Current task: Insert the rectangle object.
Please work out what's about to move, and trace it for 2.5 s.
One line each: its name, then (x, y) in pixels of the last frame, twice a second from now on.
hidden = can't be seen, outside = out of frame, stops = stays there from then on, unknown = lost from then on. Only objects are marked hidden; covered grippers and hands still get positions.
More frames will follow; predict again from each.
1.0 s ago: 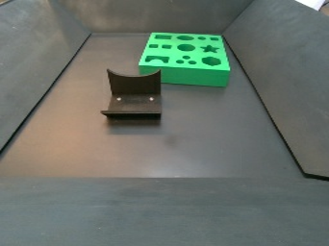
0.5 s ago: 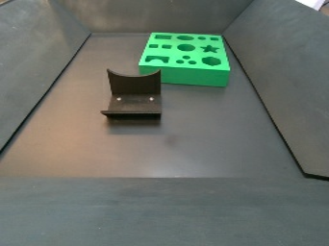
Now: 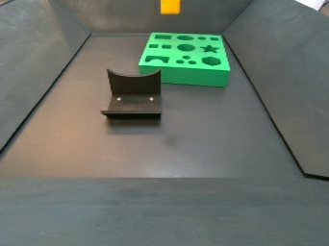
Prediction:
yellow rectangular block: (170, 5) (163, 10) (162, 15) (163, 18) stops

